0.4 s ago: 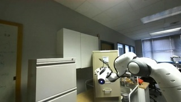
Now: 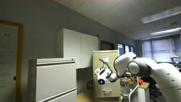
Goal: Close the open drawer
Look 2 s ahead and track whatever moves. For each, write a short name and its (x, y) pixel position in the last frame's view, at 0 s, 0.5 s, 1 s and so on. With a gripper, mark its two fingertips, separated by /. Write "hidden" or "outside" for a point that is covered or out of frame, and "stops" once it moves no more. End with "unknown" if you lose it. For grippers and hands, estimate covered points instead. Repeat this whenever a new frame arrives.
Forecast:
gripper: (101, 70)/(101, 70) (101, 70)/(101, 70) (97, 81)/(97, 81) (98, 86)/(98, 86) (102, 78)/(102, 78)

